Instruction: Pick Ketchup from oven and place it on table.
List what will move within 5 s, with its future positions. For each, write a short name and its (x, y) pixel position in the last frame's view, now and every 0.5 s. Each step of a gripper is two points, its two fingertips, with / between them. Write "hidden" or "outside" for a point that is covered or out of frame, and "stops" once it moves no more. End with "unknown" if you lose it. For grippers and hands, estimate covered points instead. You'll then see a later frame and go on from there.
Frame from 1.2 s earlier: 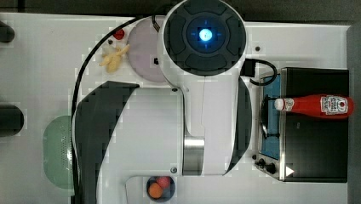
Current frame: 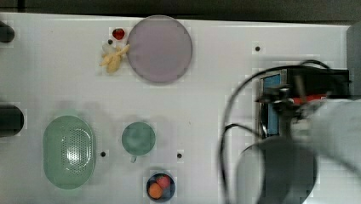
red ketchup bottle: (316, 106) (316, 106) (316, 105) (317, 103) (319, 104) (321, 108) (302, 102) (274, 96) hidden hidden hidden
gripper: (283, 139)/(272, 101) (333, 151)/(331, 117) (347, 138)/(348, 107) (337, 122)/(340, 92) (321, 119)/(323, 98) (330, 120)/(331, 99) (346, 118)/(345, 91) (269, 101)/(258, 73) (193, 106)/(178, 85) (196, 117)/(184, 101) (198, 127)/(189, 112)

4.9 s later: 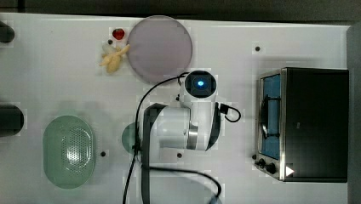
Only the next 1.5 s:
gripper: (198, 126)/(188, 110) (199, 130)/(187, 112) (200, 110)/(185, 87) (220, 81)/(197, 42)

